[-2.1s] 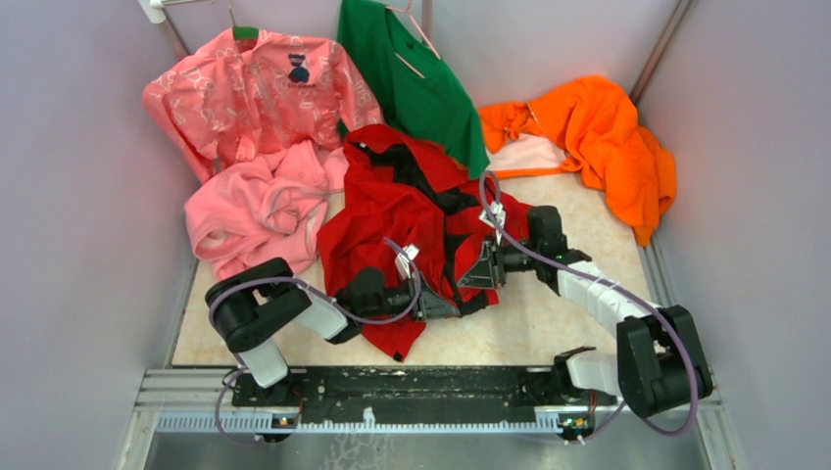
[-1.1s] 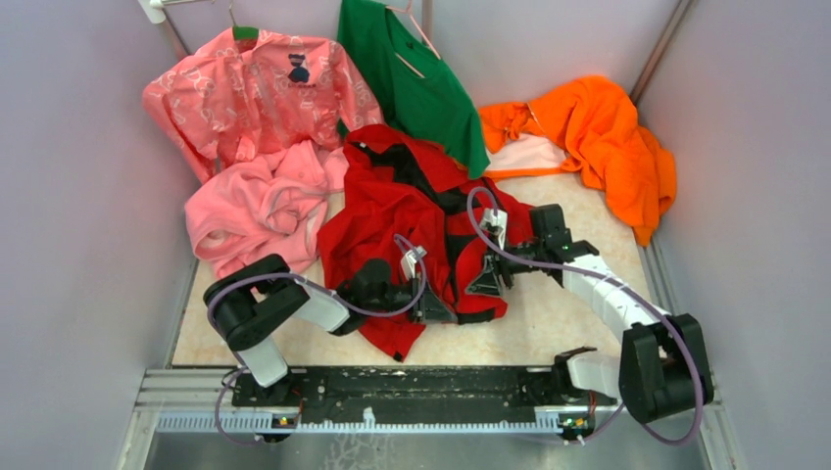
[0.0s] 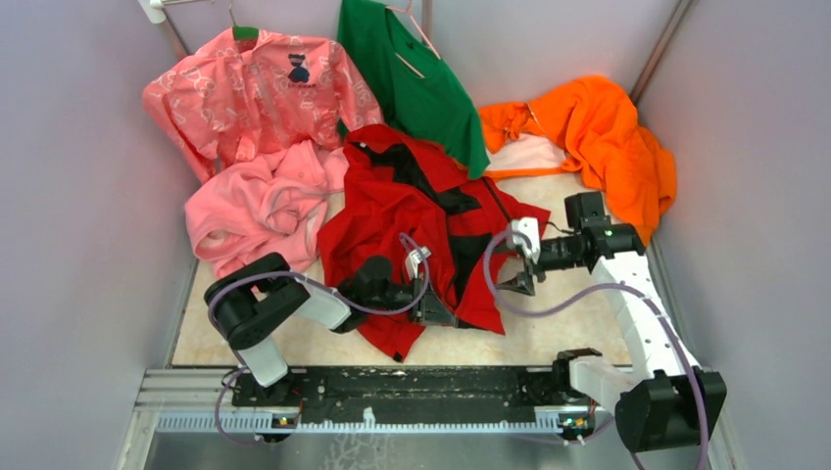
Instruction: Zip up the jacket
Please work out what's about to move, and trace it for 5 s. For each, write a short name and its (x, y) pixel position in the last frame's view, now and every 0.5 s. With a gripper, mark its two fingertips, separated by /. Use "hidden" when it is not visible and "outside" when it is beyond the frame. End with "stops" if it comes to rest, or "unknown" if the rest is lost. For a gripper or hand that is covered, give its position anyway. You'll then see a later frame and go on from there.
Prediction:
robot's right gripper: (492, 285)/(490, 254) (471, 327)/(460, 310) (465, 348)/(452, 336) (463, 340)/(451, 328) (462, 335)/(453, 326) (460, 328)/(454, 322) stops

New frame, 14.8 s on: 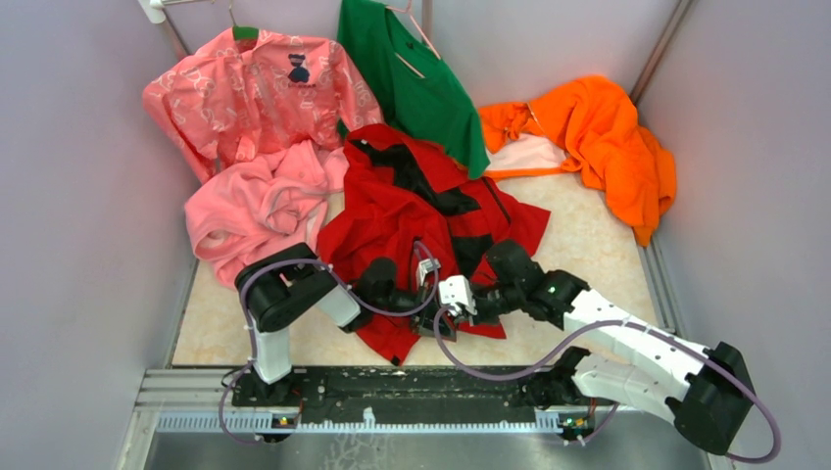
robot's right gripper: (453, 317)/(453, 317) (450, 311)/(450, 311) (440, 294)/(440, 294) (445, 334)/(438, 318) (443, 334)/(436, 321) (448, 337)/(441, 323) (469, 320)/(467, 287) (467, 330)/(460, 297) (465, 327)/(464, 326) (472, 330)/(472, 330) (473, 321)/(473, 321)

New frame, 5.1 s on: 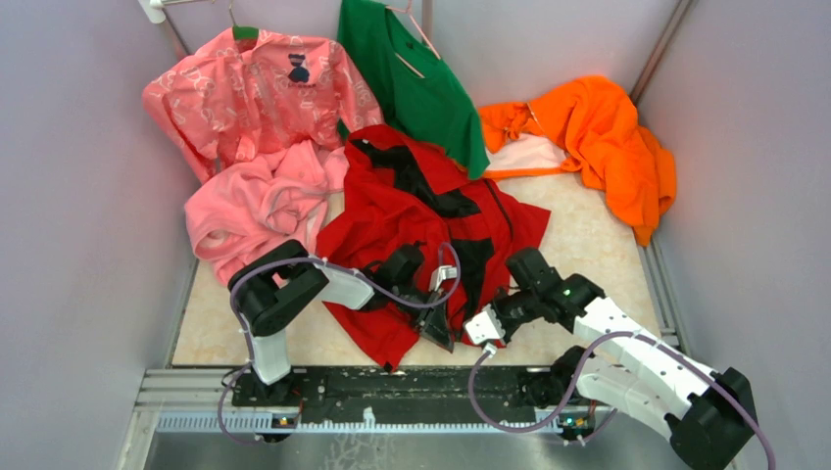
robot's right gripper: (475, 320)/(475, 320) (479, 333)/(473, 323) (469, 354)/(448, 334) (455, 341)/(449, 335) (460, 344)/(460, 344) (461, 342)/(461, 342) (463, 335)/(463, 335) (462, 334)/(462, 334) (462, 344)/(460, 342) (468, 359)/(458, 349) (452, 348)/(441, 332)

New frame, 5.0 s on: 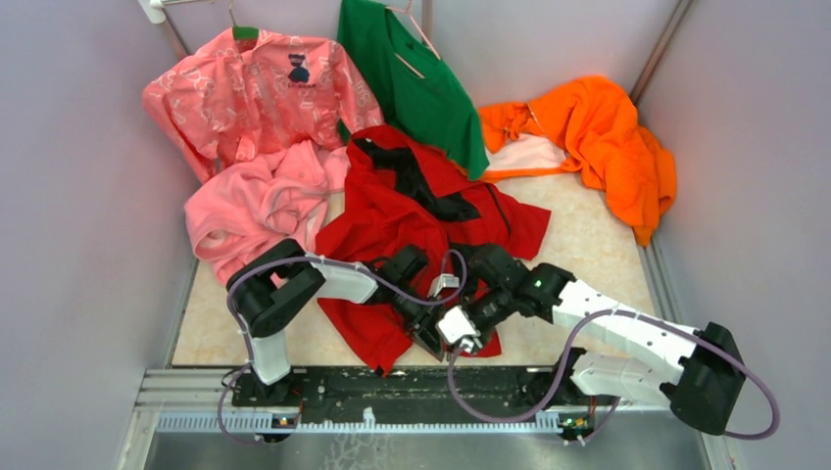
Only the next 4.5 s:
robot's left gripper: (443, 358)/(443, 358) (449, 353)/(449, 353) (450, 351)/(450, 351) (448, 353)/(448, 353) (450, 351)/(450, 351) (458, 346)/(458, 346) (469, 287)/(469, 287) stops
robot's right gripper: (452, 347)/(441, 331) (460, 316)/(452, 297) (440, 340)/(442, 327) (461, 318)/(468, 316) (480, 279)/(510, 288) (486, 261)/(487, 262) (473, 194)/(473, 194) (484, 192)/(499, 195) (497, 235)/(510, 218) (487, 265)/(499, 252)

